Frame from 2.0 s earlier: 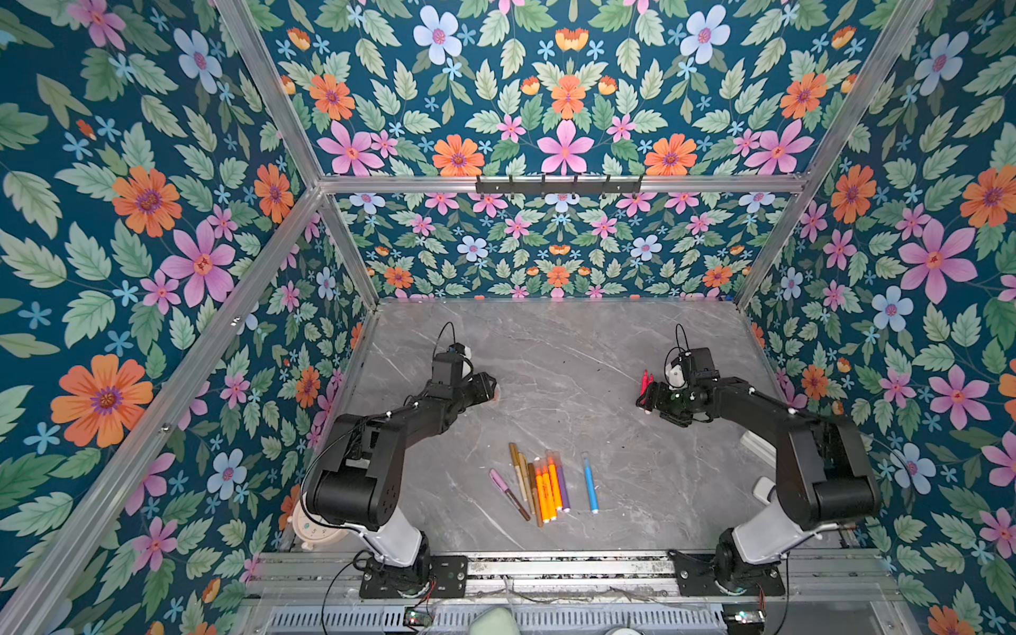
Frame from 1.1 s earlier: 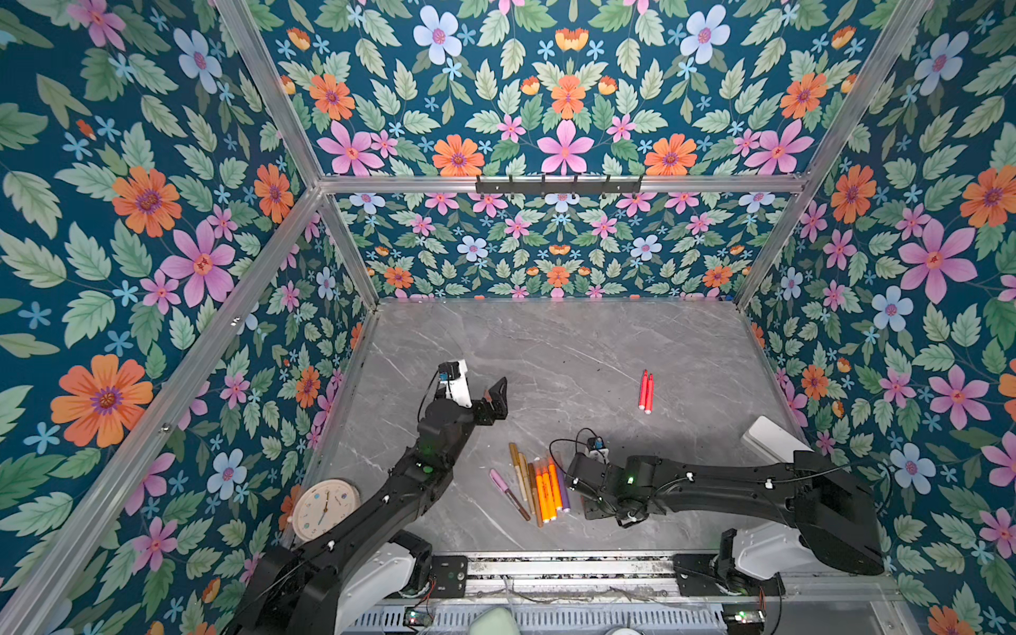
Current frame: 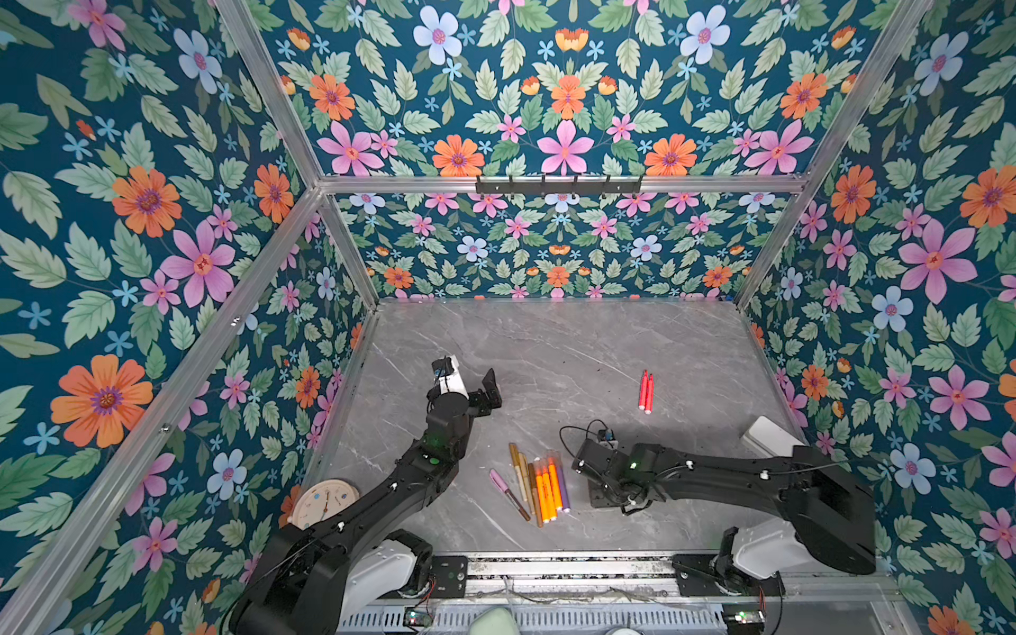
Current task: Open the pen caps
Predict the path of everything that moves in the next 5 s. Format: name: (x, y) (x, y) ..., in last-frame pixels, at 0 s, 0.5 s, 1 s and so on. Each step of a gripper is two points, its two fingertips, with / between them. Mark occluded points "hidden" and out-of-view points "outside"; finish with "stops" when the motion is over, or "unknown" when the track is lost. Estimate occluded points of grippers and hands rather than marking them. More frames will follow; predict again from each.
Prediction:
blue marker: hidden (614, 441) (586, 429) (578, 427) (576, 424) (575, 424) (575, 424) (576, 424) (574, 424) (569, 426) (563, 431)
translucent bluish cap: hidden (610, 413) (578, 402) (571, 398) (570, 395) (570, 394) (570, 394) (570, 394) (568, 394) (562, 396) (554, 400)
robot's left gripper: (454, 379)/(492, 373) (518, 384)/(543, 386) (556, 391)/(566, 391) (565, 392)/(572, 392) (569, 392)/(572, 392) (570, 392)/(573, 392) (572, 392)/(573, 392) (572, 392)/(573, 392) (571, 392)/(572, 392) (563, 396)/(563, 396) (550, 398)/(550, 397)
robot's right gripper: (602, 492)/(606, 492) (615, 459)/(619, 459) (589, 447)/(592, 447) (581, 440)/(585, 439) (579, 436)/(583, 435) (577, 436)/(581, 435) (577, 435)/(580, 434) (570, 428)/(582, 425) (571, 425)/(573, 424) (563, 435)/(567, 434) (557, 436)/(561, 435)

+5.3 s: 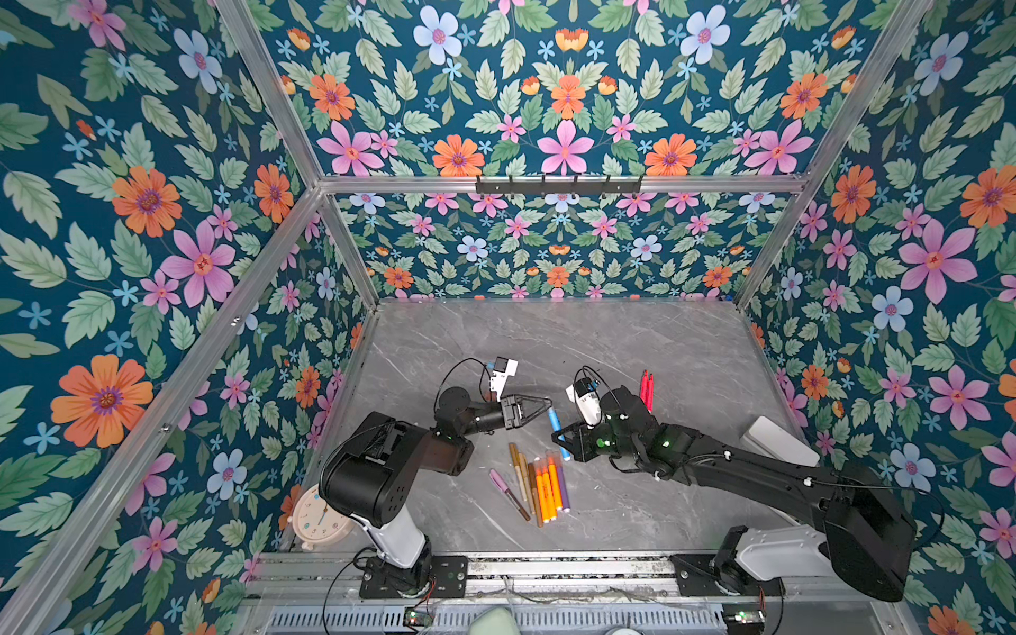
blue marker: (559, 433) (563, 444) (570, 460) (599, 458) (632, 454) (641, 454) stops
translucent bluish cap: (549, 403) (547, 385) (544, 359) hidden hidden hidden hidden hidden hidden (484, 397) (484, 397)
robot's left gripper: (548, 400)/(549, 400) (549, 400)/(550, 400) (546, 358)/(547, 358) (535, 340)/(538, 340) (475, 387)/(479, 386) (474, 387)/(478, 386) (479, 391)/(483, 391) (478, 391)/(484, 390) (476, 390)/(485, 389) (470, 391)/(471, 391) (471, 395)/(480, 393)
robot's right gripper: (556, 440)/(559, 439) (550, 441)/(554, 440) (558, 468)/(562, 466) (592, 463)/(596, 463) (632, 459)/(637, 458) stops

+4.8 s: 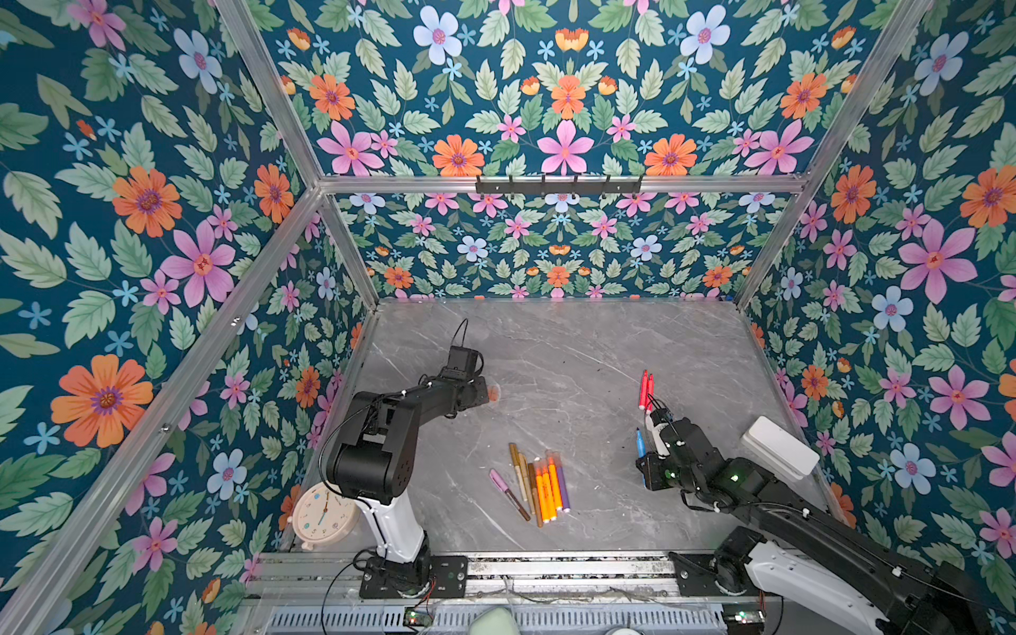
blue marker: (641, 454) (646, 452) (666, 433) (674, 402) (664, 394) (659, 394) stops
robot's left gripper: (472, 396)/(478, 395) (471, 394)/(479, 392) (464, 382)/(475, 380) (488, 379)/(500, 379) stops
robot's right gripper: (638, 464)/(642, 463) (638, 464)/(642, 463) (670, 436)/(675, 439) (669, 397)/(672, 400) (659, 392)/(663, 395) (655, 393)/(661, 398) (653, 391)/(663, 399) (656, 387)/(668, 393) (566, 461)/(579, 459) (560, 482)/(572, 479) (573, 484)/(585, 481)

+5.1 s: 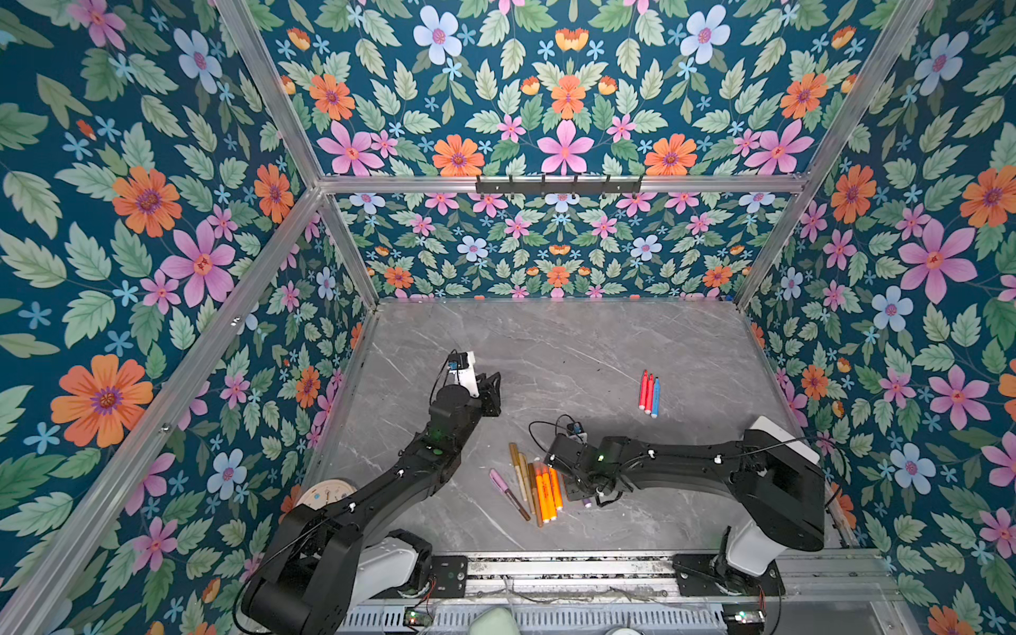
purple marker: hidden hidden hidden (594, 447) (590, 435) (587, 432) (585, 432) (584, 432) (584, 430) (582, 430) (569, 434)
translucent pinkish cap: hidden hidden hidden (587, 420) (585, 408) (583, 405) (583, 405) (584, 405) (584, 403) (583, 403) (570, 405)
robot's left gripper: (486, 376)/(499, 376) (486, 377)/(499, 377) (494, 380)/(512, 380) (558, 391)/(567, 393) (577, 396)/(584, 398) (582, 398)/(588, 401) (583, 400)/(587, 402) (585, 400)/(587, 401) (585, 400)/(587, 401) (585, 400)/(587, 400) (568, 401)/(570, 402)
robot's right gripper: (575, 483)/(586, 480) (582, 494)/(592, 491) (597, 475)/(602, 475) (596, 462)/(600, 461) (589, 441)/(593, 441) (586, 440)/(590, 439) (584, 441)/(588, 441) (582, 441)/(586, 441) (582, 439)/(592, 437) (575, 435)/(585, 435) (561, 442)/(565, 442)

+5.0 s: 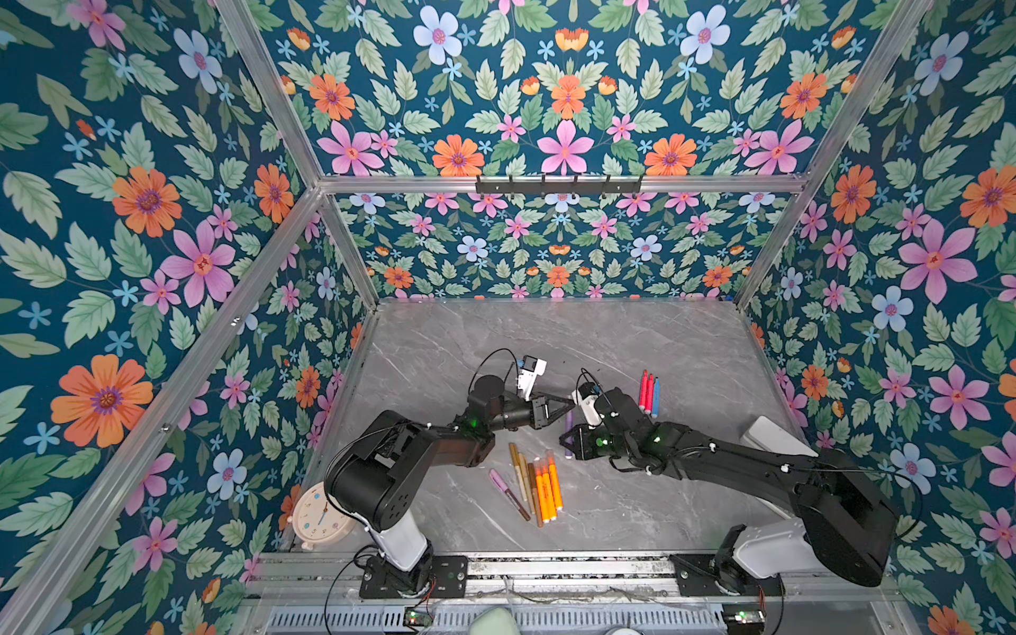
purple marker: (570, 433) (557, 437) (552, 439) (548, 442) (546, 444) (550, 454) (561, 479) (579, 478) (603, 449) stops
translucent pinkish cap: (571, 405) (556, 408) (549, 411) (545, 413) (541, 415) (542, 424) (549, 451) (567, 451) (594, 421) stops
robot's left gripper: (571, 401)/(572, 401) (553, 403)/(554, 403) (547, 408)/(548, 408) (541, 406)/(543, 406) (538, 410)/(540, 410) (537, 415)/(539, 414) (513, 382)/(514, 382) (505, 367)/(518, 365) (566, 400)/(579, 400) (592, 406)/(599, 406) (598, 408)/(604, 409)
robot's right gripper: (562, 441)/(566, 441) (553, 446)/(557, 445) (548, 451)/(552, 451) (547, 451)/(550, 450) (546, 456)/(550, 455) (547, 462)/(551, 461) (565, 498)/(570, 498) (577, 491)/(581, 490) (600, 461)/(604, 460) stops

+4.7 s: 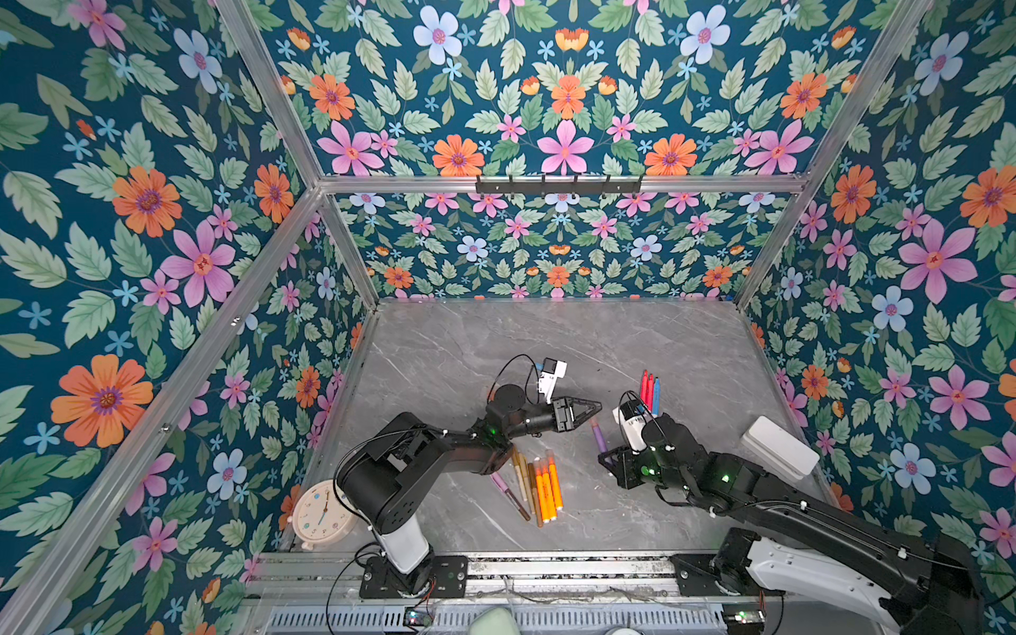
purple marker: (603, 446) (606, 444) (609, 444) (609, 444) (604, 441) (598, 452) (609, 464) (625, 466) (634, 464) stops
translucent pinkish cap: (594, 416) (599, 414) (602, 414) (604, 414) (601, 410) (573, 368) (549, 342) hidden hidden hidden hidden
robot's left gripper: (596, 406)/(601, 406) (599, 408)/(602, 409) (603, 409)/(606, 410) (606, 412)/(609, 413) (603, 411)/(605, 412) (584, 390)/(585, 389) (555, 336)/(557, 336) (520, 382)/(523, 382) (514, 391)/(518, 391) (506, 395)/(510, 396) (501, 395)/(511, 397)
robot's right gripper: (599, 458)/(604, 457) (601, 453)/(606, 452) (603, 454)/(607, 452) (606, 451)/(610, 450) (599, 453)/(604, 452) (590, 440)/(594, 439) (602, 480)/(606, 479) (625, 475)/(629, 475) (638, 477)/(643, 477) stops

